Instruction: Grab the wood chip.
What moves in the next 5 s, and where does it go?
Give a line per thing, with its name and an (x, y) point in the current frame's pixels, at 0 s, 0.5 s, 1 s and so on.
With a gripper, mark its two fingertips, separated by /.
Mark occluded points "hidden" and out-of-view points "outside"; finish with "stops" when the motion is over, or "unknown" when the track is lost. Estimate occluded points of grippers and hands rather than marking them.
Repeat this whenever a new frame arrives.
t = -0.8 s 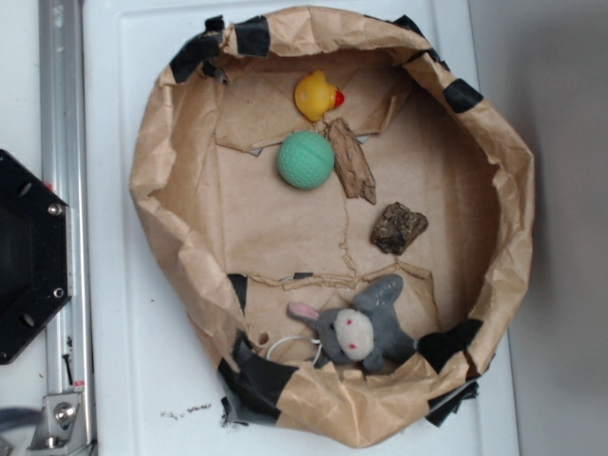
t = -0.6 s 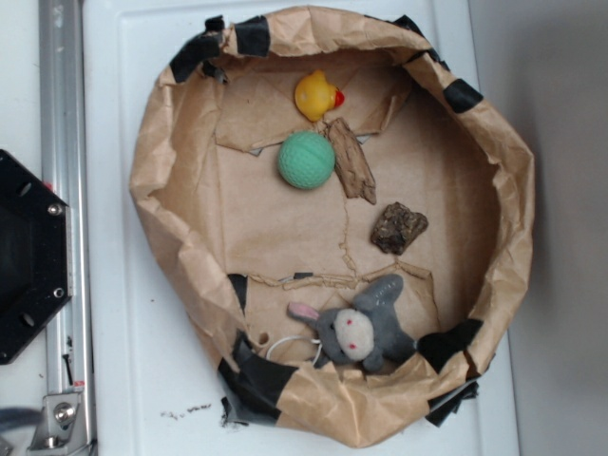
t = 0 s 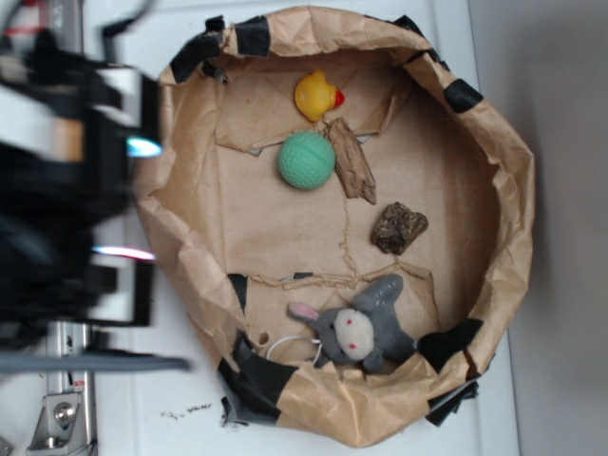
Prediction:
brown wood chip: (351, 162) (351, 162) (351, 162) (351, 162) hidden hidden (346, 183) (345, 174) (338, 163) hidden hidden
green ball: (306, 160) hidden hidden (307, 162) (307, 180) (292, 182) (251, 188) (256, 188) (258, 188) (266, 188) (273, 188)
robot's right gripper: (152, 162)/(132, 290) (309, 164)/(294, 263) (339, 106)/(323, 194) (359, 104)/(341, 188) (364, 153)/(347, 233) (377, 175)/(350, 251) (386, 166)/(342, 234) (380, 152)/(342, 216) (363, 148)/(343, 187) (342, 144)/(325, 187) (347, 121)/(339, 178)

